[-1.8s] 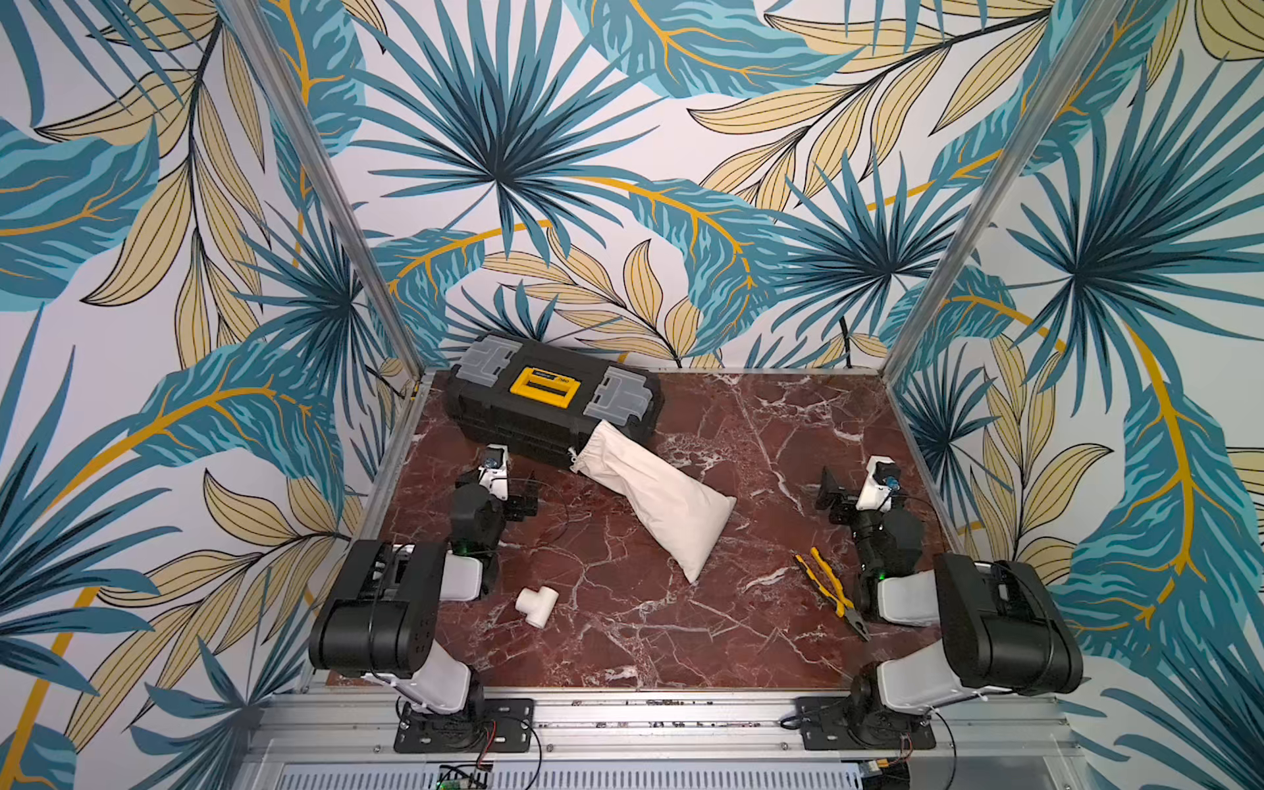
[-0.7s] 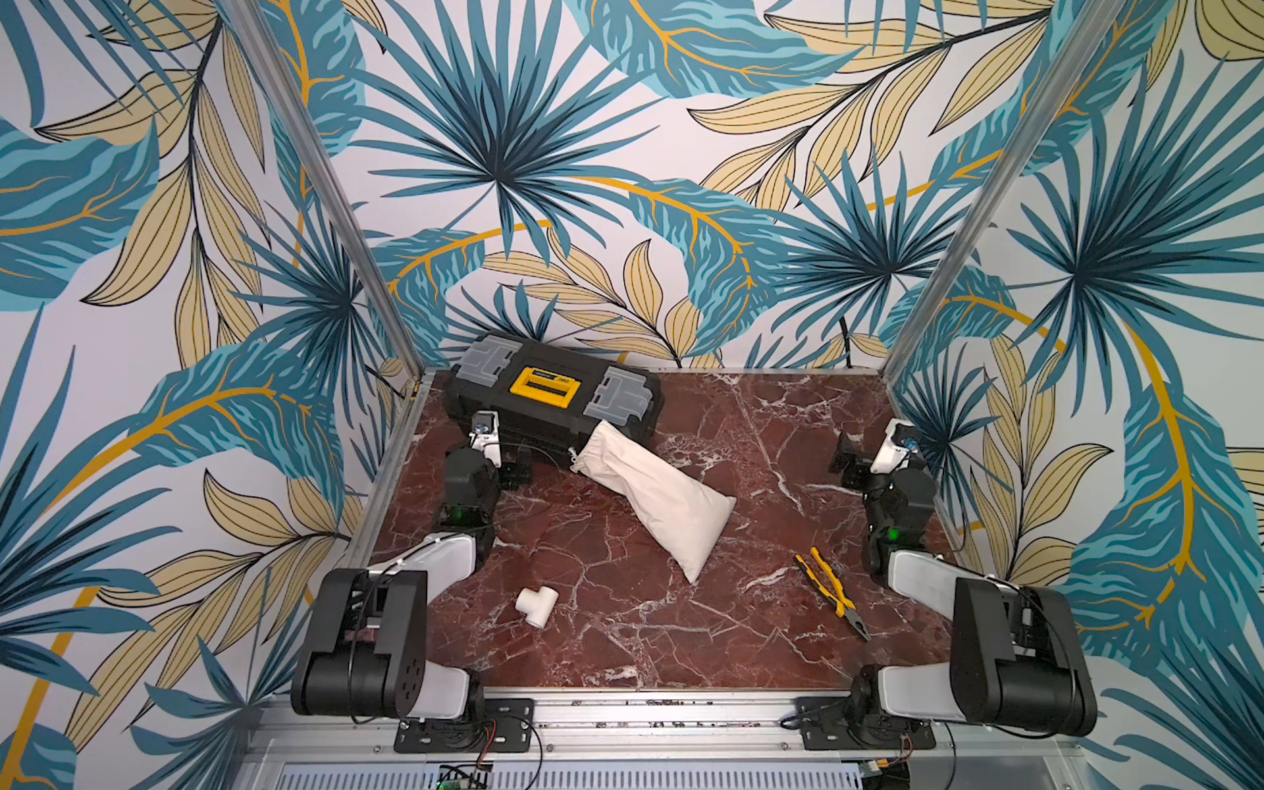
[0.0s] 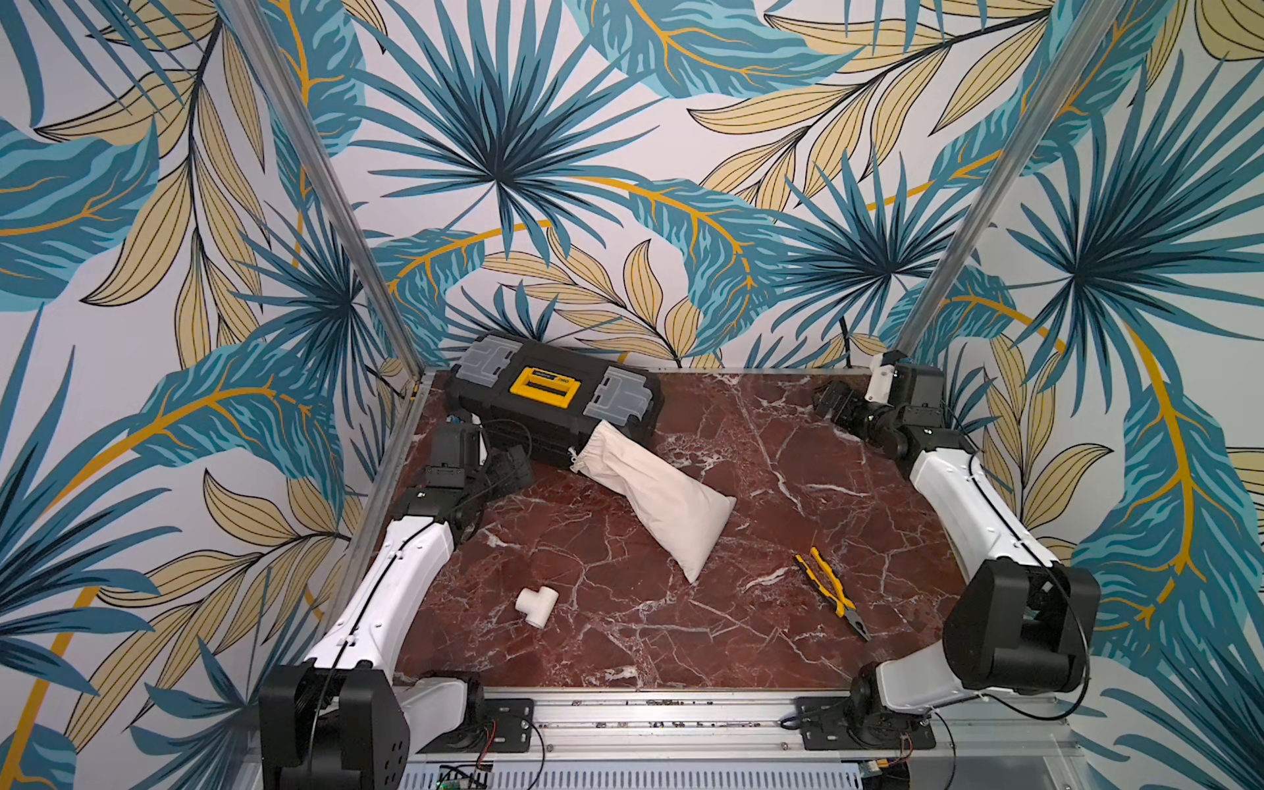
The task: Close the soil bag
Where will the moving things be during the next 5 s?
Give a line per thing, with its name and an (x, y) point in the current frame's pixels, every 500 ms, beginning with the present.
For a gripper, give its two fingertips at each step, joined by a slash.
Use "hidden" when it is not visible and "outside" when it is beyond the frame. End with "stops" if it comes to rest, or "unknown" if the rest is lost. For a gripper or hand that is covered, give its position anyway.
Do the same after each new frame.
cream cloth drawstring bag: (662, 500) (662, 500) (662, 500) (662, 500) (662, 500) (662, 500) (662, 500) (647, 484) (636, 469) (664, 460) (687, 464)
robot's left gripper: (481, 478)/(529, 461) (505, 486)/(550, 467) (528, 484)/(568, 464) (528, 482)/(569, 463) (527, 493)/(568, 474) (526, 498)/(567, 479) (524, 504)/(566, 485) (522, 507)/(564, 488) (526, 505)/(567, 486) (531, 490)/(568, 465) (533, 468)/(569, 442)
robot's right gripper: (811, 393)/(849, 414) (750, 358)/(790, 374) (687, 382)/(727, 389) (618, 414)/(655, 401) (592, 432)/(624, 412) (595, 433)/(622, 414) (597, 441)/(615, 427) (609, 434)/(611, 433) (638, 409)/(639, 408) (678, 390)/(679, 389) (706, 407)/(708, 406)

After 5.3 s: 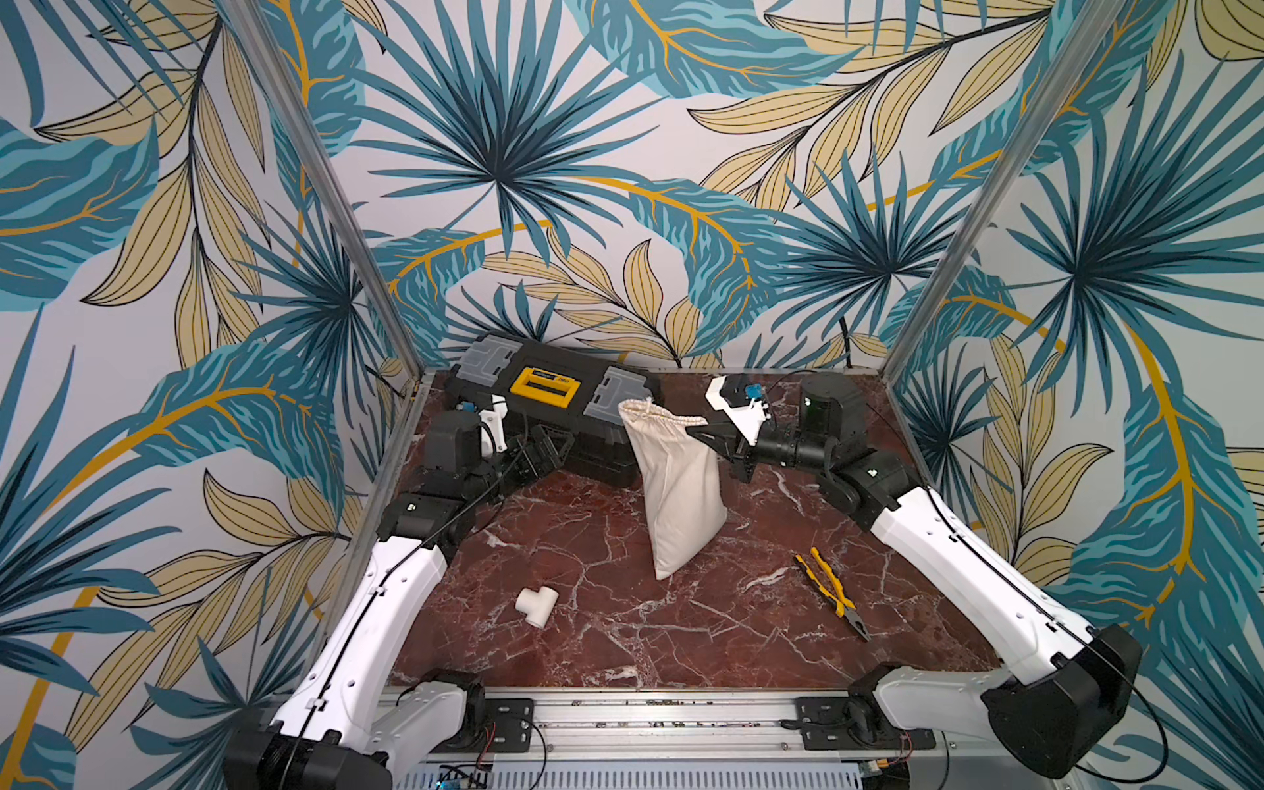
cream cloth drawstring bag: (677, 484) (658, 510) (650, 555) (650, 555) (650, 555) (650, 555) (650, 555) (651, 554) (656, 546) (664, 535) (673, 527)
robot's left gripper: (535, 459)/(571, 437) (517, 441)/(557, 427) (543, 442)/(582, 441) (597, 456)/(621, 480) (618, 474)/(630, 498) (626, 492)/(635, 511) (630, 503)/(634, 514) (637, 509)/(638, 511) (643, 484)/(644, 485) (649, 454)/(651, 454) (663, 445)/(665, 445)
robot's right gripper: (687, 429)/(688, 427) (670, 452)/(670, 450) (666, 508)/(665, 506) (664, 506)/(663, 504) (664, 504)/(663, 502) (665, 506)/(664, 504) (665, 506)/(664, 504) (665, 502)/(664, 495) (675, 469)/(680, 451) (695, 385)/(721, 370) (711, 410)/(753, 415)

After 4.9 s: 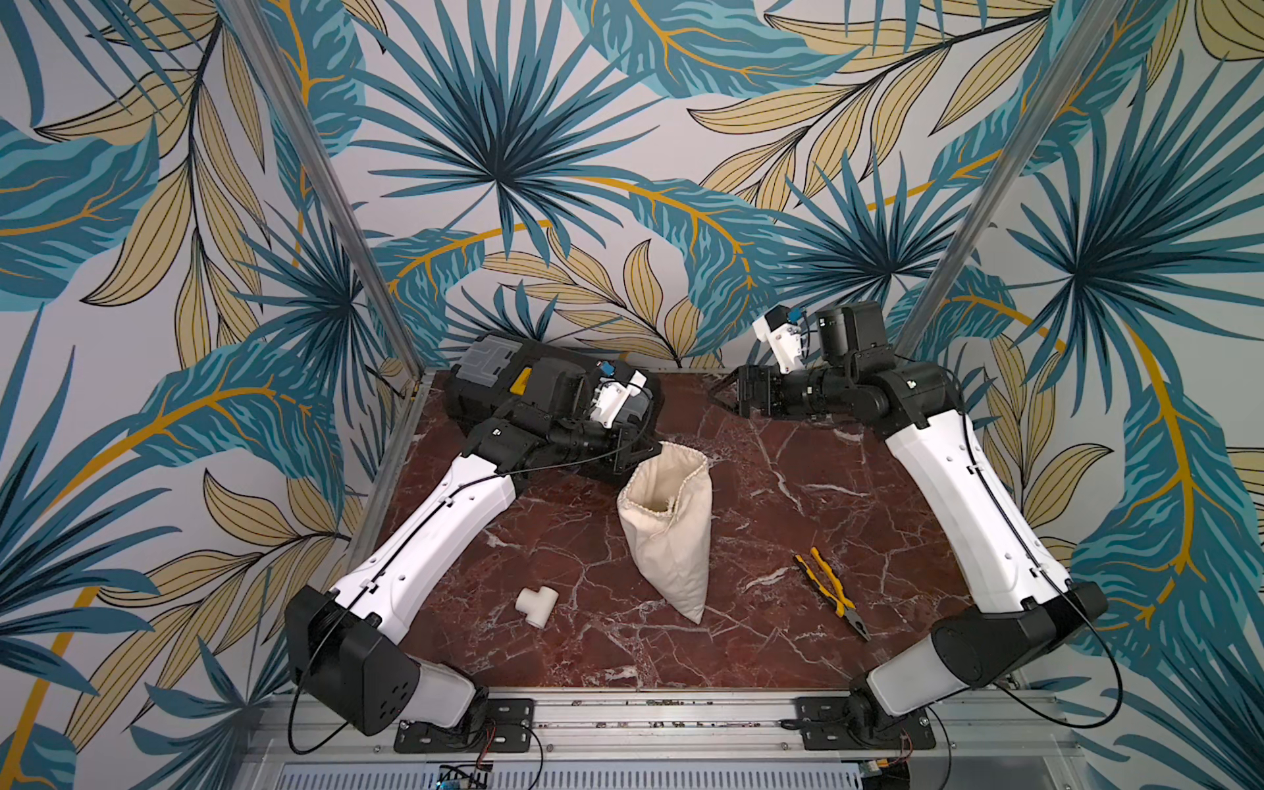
cream cloth drawstring bag: (670, 527) (681, 525) (677, 519) (681, 519) (679, 505) (653, 498) (672, 501) stops
robot's left gripper: (659, 447)/(661, 448) (674, 441)/(676, 441) (673, 438)/(675, 438) (669, 438)/(671, 439) (648, 437)/(650, 438) (630, 461)/(632, 461) (617, 460)/(641, 466) (639, 449)/(662, 464) (647, 449)/(660, 459) stops
robot's right gripper: (707, 397)/(745, 400) (696, 442)/(742, 447) (694, 466)/(741, 467) (722, 482)/(736, 483) (722, 439)/(723, 439) (695, 435)/(696, 435) (689, 433)/(690, 432) (687, 434)/(688, 433) (687, 434)/(688, 433) (681, 437)/(698, 433) (671, 450)/(691, 448)

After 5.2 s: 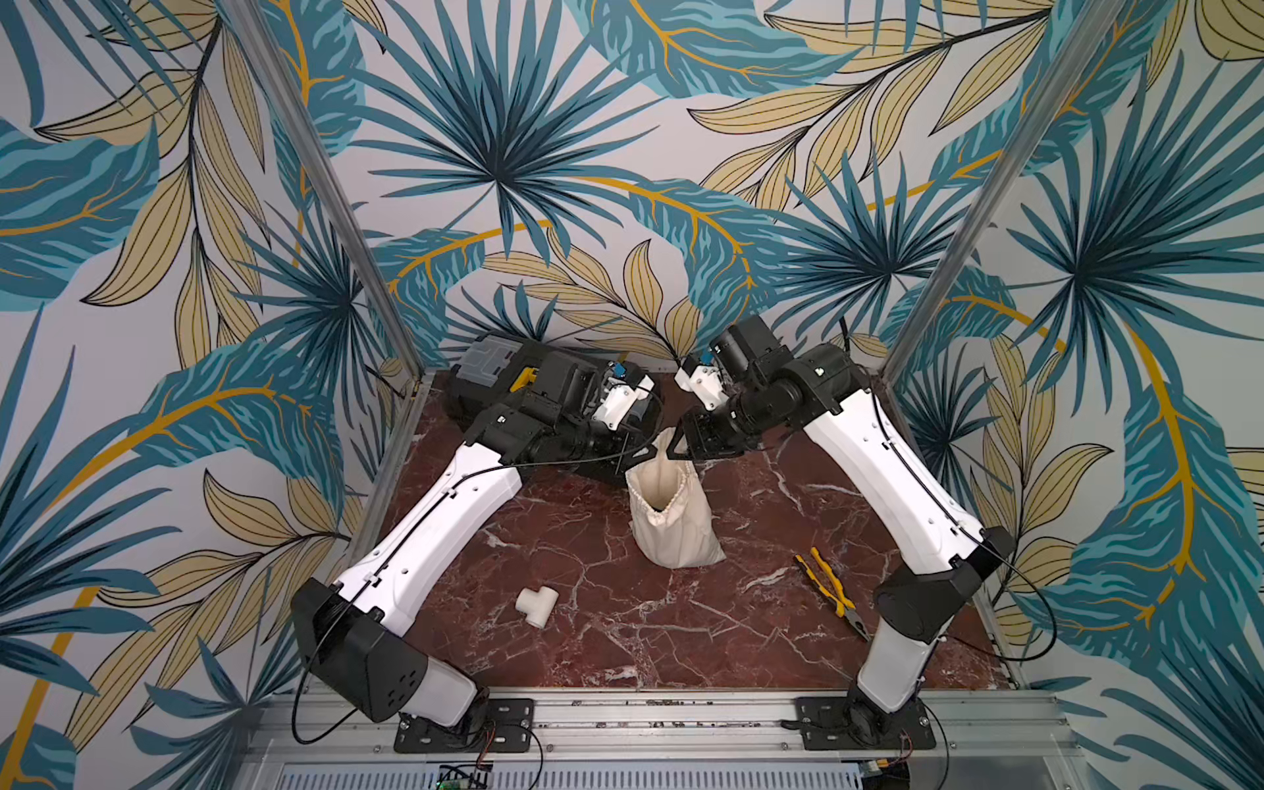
robot's left gripper: (653, 451)/(655, 452) (653, 449)/(655, 450) (641, 444)/(643, 445) (636, 458)/(639, 460) (615, 459)/(620, 461) (615, 443)/(618, 444) (620, 446)/(623, 447) (623, 446)/(626, 447) (638, 437)/(663, 462) (643, 444)/(655, 462) (649, 441)/(650, 443)
robot's right gripper: (668, 456)/(688, 454) (671, 470)/(689, 469) (696, 474)/(697, 474) (695, 460)/(696, 459) (707, 455)/(711, 455) (708, 449)/(724, 448) (685, 444)/(705, 444) (693, 470)/(703, 470) stops

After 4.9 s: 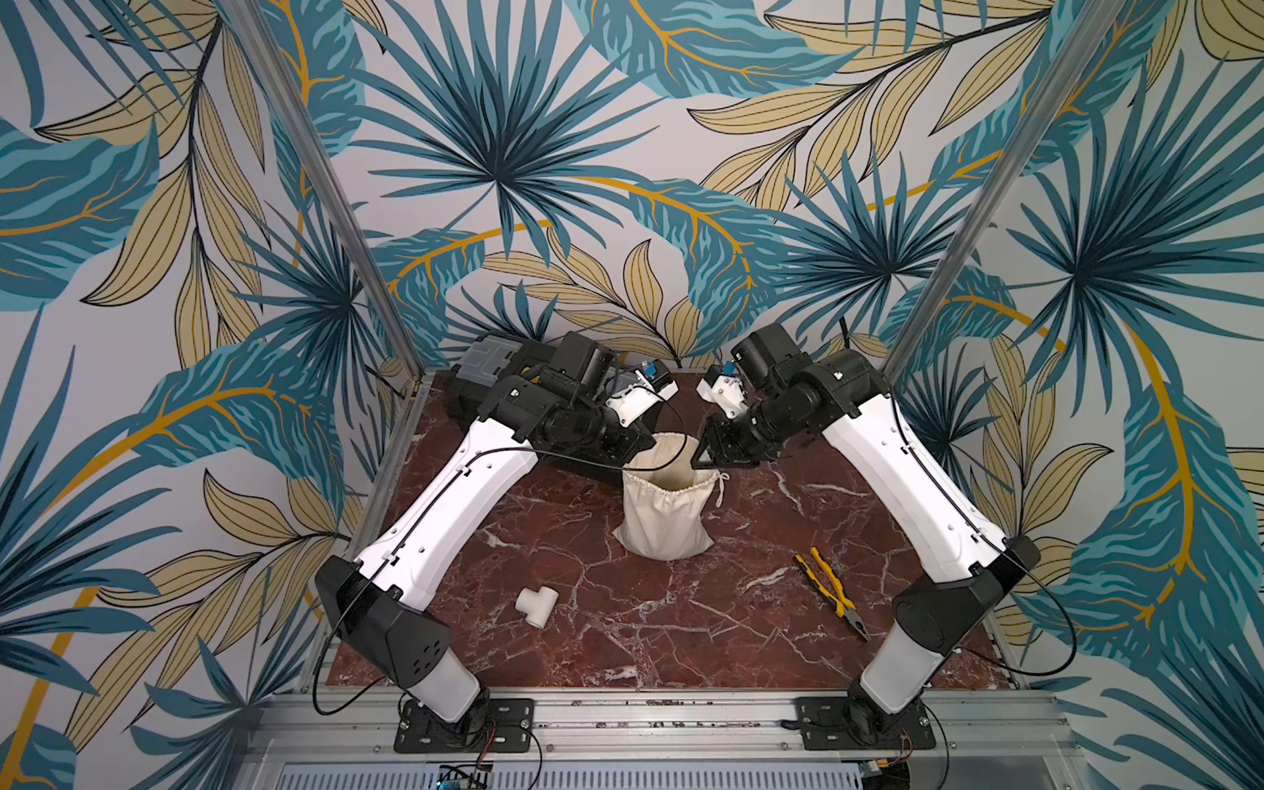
robot's left gripper: (652, 442)/(653, 444) (639, 438)/(640, 440) (629, 440)/(631, 441) (618, 447)/(620, 448) (617, 446)/(619, 448) (616, 447)/(618, 448) (615, 447)/(617, 448) (615, 445)/(617, 446) (615, 442)/(619, 445) (615, 441)/(621, 444) (613, 431)/(631, 443)
robot's right gripper: (692, 466)/(703, 466) (699, 481)/(707, 482) (711, 452)/(713, 452) (700, 450)/(714, 450) (715, 438)/(733, 432) (716, 478)/(734, 462) (706, 472)/(721, 453) (712, 459)/(712, 459) (749, 417)/(750, 416) (761, 409)/(762, 409) (731, 399)/(732, 398)

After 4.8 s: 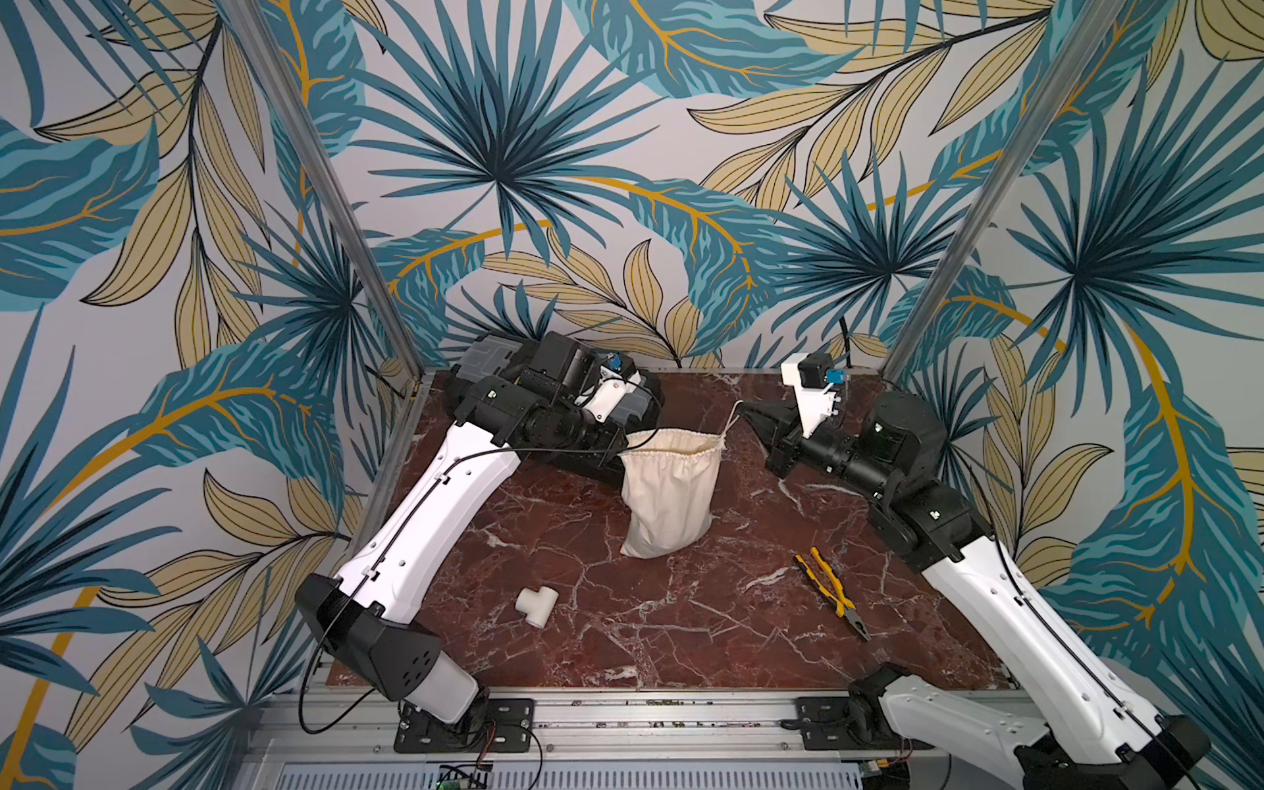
robot's left gripper: (614, 438)/(626, 446) (623, 409)/(646, 426) (694, 409)/(712, 437) (698, 411)/(714, 437) (714, 409)/(727, 433) (730, 415)/(736, 428) (732, 420)/(733, 423) (729, 422)/(731, 426) (725, 424)/(727, 430) (721, 429)/(723, 433) (712, 431)/(714, 436)

